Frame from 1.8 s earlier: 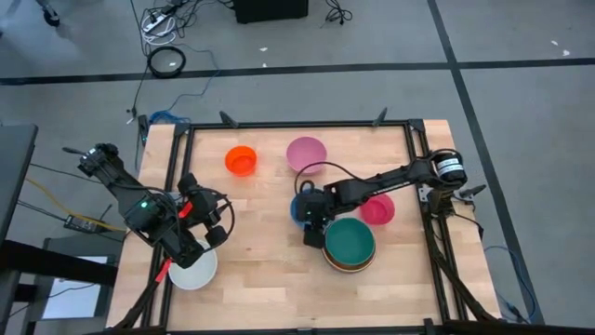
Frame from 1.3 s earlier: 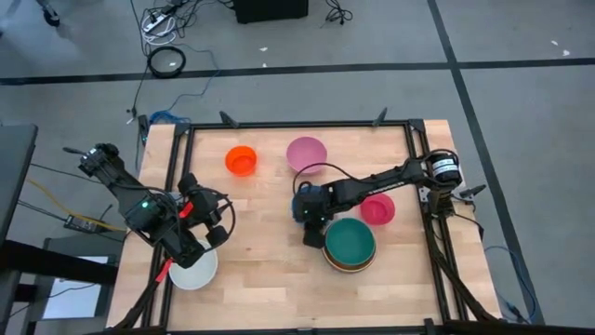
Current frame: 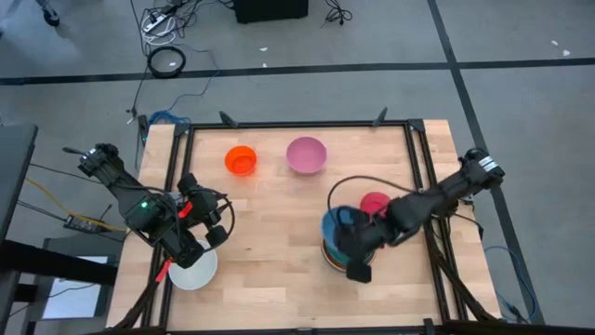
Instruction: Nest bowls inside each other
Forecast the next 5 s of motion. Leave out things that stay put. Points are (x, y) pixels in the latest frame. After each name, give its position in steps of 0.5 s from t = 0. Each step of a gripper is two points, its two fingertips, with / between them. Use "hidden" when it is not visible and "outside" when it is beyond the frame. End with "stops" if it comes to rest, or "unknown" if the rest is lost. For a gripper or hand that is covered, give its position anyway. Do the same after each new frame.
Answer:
robot's right gripper: (343, 253)/(343, 253) (343, 262)/(344, 256) (339, 250)/(342, 238) (343, 254)/(346, 245) (345, 261)/(348, 253) (329, 227)/(331, 218) (300, 166)/(304, 159) (293, 176)/(298, 168) (300, 174)/(305, 165) (305, 175)/(309, 167) (308, 176)/(309, 175)

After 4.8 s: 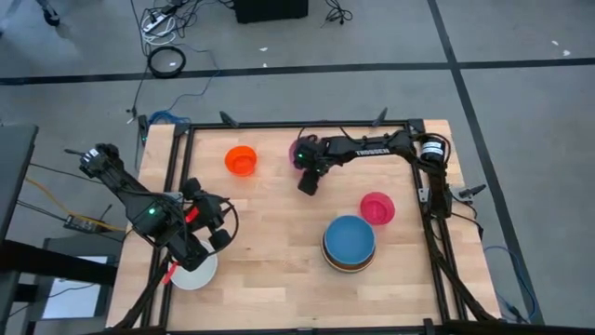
light pink bowl: (309, 154) (315, 153) (326, 176) (340, 205) (353, 232) (350, 238) stops
robot's left gripper: (230, 199)/(234, 205) (230, 199)/(234, 206) (230, 199)/(234, 206) (231, 199)/(234, 206) (232, 201)/(235, 208) (230, 210)/(233, 216) stops
robot's right gripper: (307, 178)/(309, 173) (308, 178)/(308, 178) (314, 186)/(314, 186) (337, 230)/(337, 230) (352, 260)/(352, 260) (346, 265)/(347, 256) (345, 267)/(347, 254) (339, 260)/(341, 248) (344, 258)/(347, 247) (347, 263)/(349, 254) (347, 267)/(348, 258)

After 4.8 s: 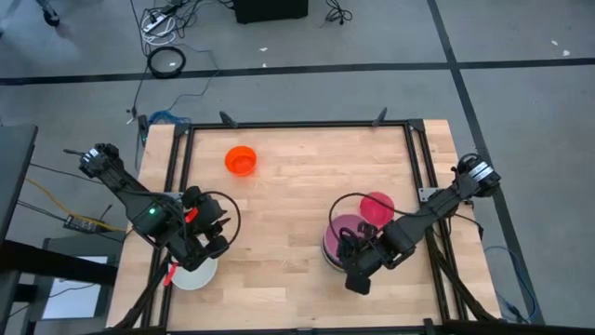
white bowl: (192, 265) (192, 265) (192, 265) (192, 265) (192, 265) (198, 260) (228, 241) (268, 225) (300, 226) (333, 227) (344, 228)
robot's left gripper: (227, 212)/(231, 218) (216, 213)/(220, 219) (215, 248)/(220, 255) (207, 266)/(217, 278) (208, 265)/(217, 277) (212, 270)/(217, 276) (225, 268)/(225, 268) (284, 243)/(284, 243) (314, 244)/(314, 245) (327, 254)/(327, 254) (335, 250)/(335, 250)
robot's right gripper: (349, 266)/(350, 257) (347, 246)/(349, 236) (360, 230)/(362, 221) (363, 229)/(365, 220) (363, 231)/(365, 221) (363, 231)/(365, 222) (363, 231)/(365, 222) (362, 223)/(365, 214) (371, 221)/(374, 212) stops

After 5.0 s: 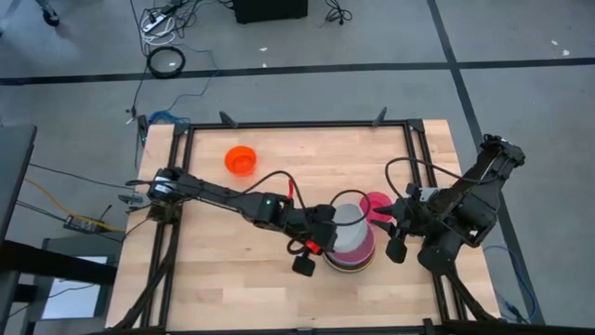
white bowl: (344, 228) (351, 239) stops
robot's left gripper: (335, 250)/(335, 250) (341, 244)/(339, 250) (332, 250)/(331, 257) (309, 234)/(308, 241) (264, 202)/(265, 209) (236, 179)/(238, 185) (241, 164)/(243, 170) (243, 163)/(244, 168) (240, 174)/(241, 178) (245, 172)/(247, 176) (247, 170)/(250, 178)
robot's right gripper: (372, 220)/(374, 212) (372, 222)/(375, 214) (366, 246)/(368, 237) (359, 239)/(363, 232) (384, 221)/(388, 214) (380, 213)/(383, 208) (376, 210)/(378, 204) (373, 221)/(374, 211) stops

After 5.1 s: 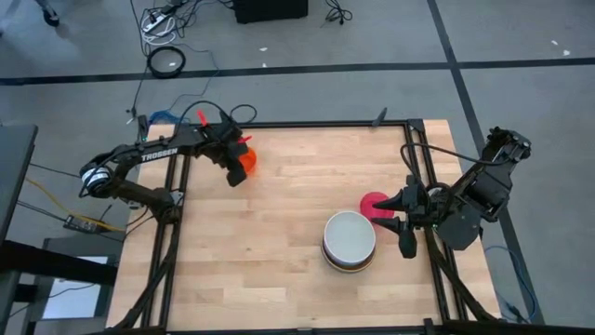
orange bowl: (241, 161) (241, 161) (241, 161) (244, 160) (263, 165) (305, 179) (323, 207) (340, 226) (344, 229) (348, 236) (349, 238)
robot's left gripper: (243, 165)/(246, 174) (237, 168)/(241, 176) (239, 173)/(242, 180) (248, 176)/(248, 176) (268, 178)/(268, 178) (303, 196)/(303, 196) (317, 232)/(317, 232) (334, 248)/(334, 248) (338, 248)/(338, 248) (344, 242)/(342, 247) (336, 237)/(334, 244)
robot's right gripper: (371, 220)/(373, 208) (371, 221)/(373, 208) (371, 222)/(373, 210) (372, 221)/(374, 209) (373, 220)/(375, 209) (376, 211)/(379, 201) (390, 201)/(396, 194) (394, 209)/(401, 202) (394, 210)/(401, 204) (394, 212)/(401, 205) (402, 215)/(409, 209)

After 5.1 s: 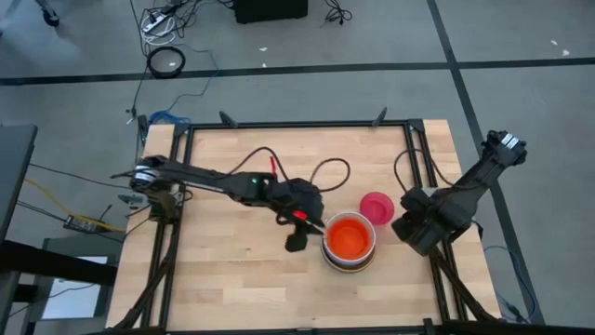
magenta bowl: (377, 208) (377, 208) (377, 208) (376, 209) (376, 209) (372, 204) (371, 185) (358, 204) (350, 229) (349, 235) (349, 235)
robot's left gripper: (327, 229)/(325, 236) (280, 189)/(281, 196) (264, 185)/(265, 192) (262, 191)/(264, 198) stops
robot's right gripper: (407, 215)/(414, 209) (397, 213)/(405, 208) (391, 206)/(399, 202) (386, 206)/(394, 204) (387, 210)/(390, 209) (382, 200)/(382, 200) (384, 175)/(384, 175) (365, 190)/(365, 190) (359, 221)/(359, 221) (358, 223)/(358, 223) (356, 227)/(359, 222)

